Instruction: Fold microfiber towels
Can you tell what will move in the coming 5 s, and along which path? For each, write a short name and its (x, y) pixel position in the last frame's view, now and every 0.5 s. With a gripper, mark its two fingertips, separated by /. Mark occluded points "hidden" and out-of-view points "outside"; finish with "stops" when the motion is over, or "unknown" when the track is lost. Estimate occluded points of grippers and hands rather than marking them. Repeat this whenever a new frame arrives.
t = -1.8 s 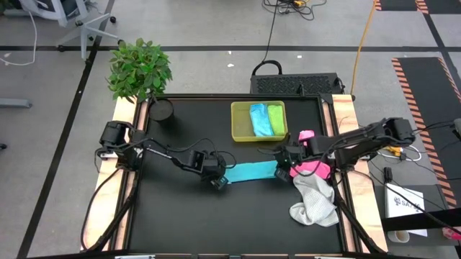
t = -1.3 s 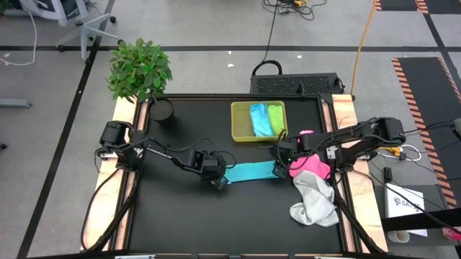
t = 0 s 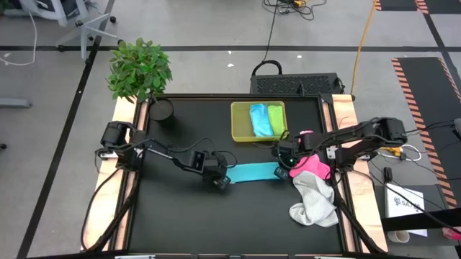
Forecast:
teal microfiber towel: (251, 172) (250, 170) (248, 169) (243, 170) (238, 171) stops
right gripper: (276, 171)/(275, 168) (272, 169)/(272, 166) (267, 167)/(266, 164) (256, 168)/(255, 165) (244, 170)/(243, 167) (238, 171)/(237, 168) (237, 173)/(236, 170) (236, 175)/(234, 170) (241, 173)/(239, 169) (244, 170)/(243, 167) (245, 169)/(243, 166)

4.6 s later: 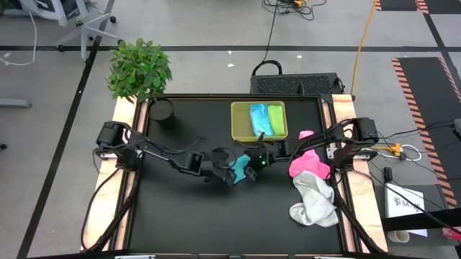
teal microfiber towel: (236, 171) (236, 172) (237, 174) (238, 176) (238, 177) (238, 178) (238, 179) (237, 182) (236, 185) (235, 188) (232, 191)
left gripper: (230, 181)/(231, 170) (231, 182)/(232, 175) (231, 183)/(232, 180) (230, 185)/(231, 182) (230, 186)/(230, 183) (230, 186)/(230, 183) (230, 187)/(230, 184) (229, 189)/(230, 186) (229, 192)/(229, 189) (228, 194)/(229, 191) (227, 196)/(228, 193)
right gripper: (245, 170)/(243, 167) (245, 168)/(243, 165) (245, 167)/(243, 164) (247, 170)/(245, 164) (249, 174)/(246, 165) (249, 176)/(246, 168) (248, 178)/(246, 173) (246, 180)/(244, 177) (243, 179)/(242, 175) (239, 181)/(238, 178) (233, 187)/(232, 184)

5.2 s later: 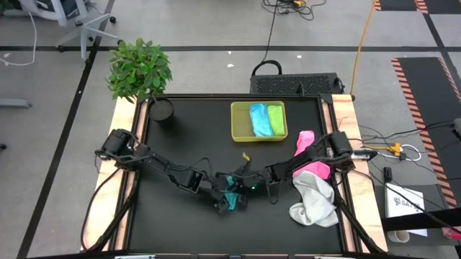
teal microfiber towel: (231, 192) (233, 192) (235, 192) (237, 192) (238, 192) (239, 192) (240, 193) (241, 193) (243, 182) stops
left gripper: (227, 197)/(228, 194) (227, 198)/(228, 195) (227, 198)/(228, 195) (227, 199)/(229, 195) (230, 201)/(232, 197) (233, 203)/(235, 199) (235, 203)/(237, 199) (235, 203)/(237, 199) (239, 193)/(240, 189) (241, 188)/(242, 184) (241, 188)/(242, 184)
right gripper: (231, 190)/(230, 187) (237, 188)/(235, 185) (243, 186)/(241, 183) (247, 185)/(246, 182) (249, 185)/(246, 180) (250, 185)/(247, 179) (253, 185)/(250, 177) (255, 184)/(252, 175) (254, 182)/(251, 172) (251, 181)/(248, 173) (251, 179)/(249, 174)

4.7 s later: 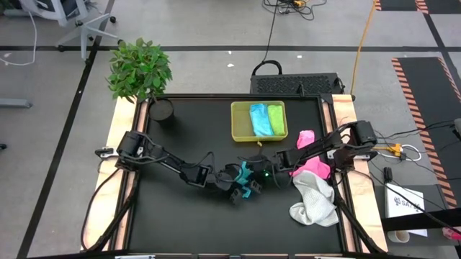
left gripper: (241, 188)/(242, 184) (241, 188)/(242, 184) (241, 190)/(242, 186) (239, 194)/(241, 189) (237, 200)/(242, 192) (235, 196)/(240, 187) (231, 186)/(234, 176) (232, 184)/(234, 173) (236, 185)/(238, 175) (239, 186)/(241, 176) (239, 184)/(241, 177)
right gripper: (249, 182)/(246, 174) (252, 178)/(251, 174) (253, 177)/(252, 173) (256, 176)/(254, 173) (256, 172)/(254, 167) (261, 173)/(258, 164) (266, 181)/(264, 172) (265, 184)/(263, 173) (259, 184)/(258, 173) (254, 183)/(252, 173) (252, 182)/(251, 174)

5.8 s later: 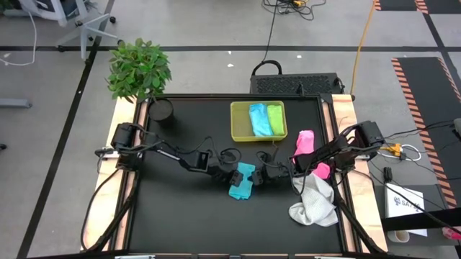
right gripper: (249, 180)/(249, 177) (250, 180)/(249, 178) (250, 181)/(250, 178) (252, 180)/(251, 178) (253, 180)/(252, 176) (255, 181)/(254, 174) (258, 182)/(256, 171) (260, 180)/(258, 169) (269, 180)/(267, 168) (262, 183)/(261, 171) (259, 182)/(258, 171)

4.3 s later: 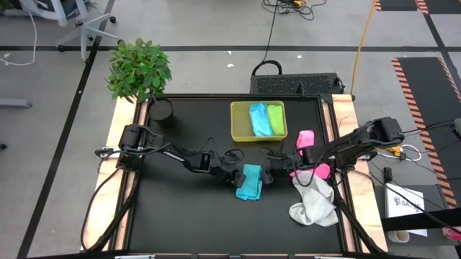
teal microfiber towel: (250, 183) (250, 183) (250, 183) (251, 182) (251, 180) (253, 172) (252, 144) (248, 130) (246, 123) stops
left gripper: (243, 182)/(244, 179) (243, 182)/(244, 179) (243, 182)/(244, 179) (244, 182)/(245, 179) (245, 180)/(246, 177) (247, 174)/(248, 171) (249, 147)/(249, 144) (246, 129)/(245, 126) (244, 125)/(243, 122) stops
right gripper: (263, 182)/(261, 170) (261, 183)/(259, 172) (257, 181)/(256, 170) (255, 177)/(254, 172) (253, 174)/(253, 171) (254, 167)/(253, 164) (255, 141)/(255, 138) (253, 128)/(253, 125) (252, 122)/(252, 119) (253, 123)/(253, 117) (254, 125)/(254, 116)

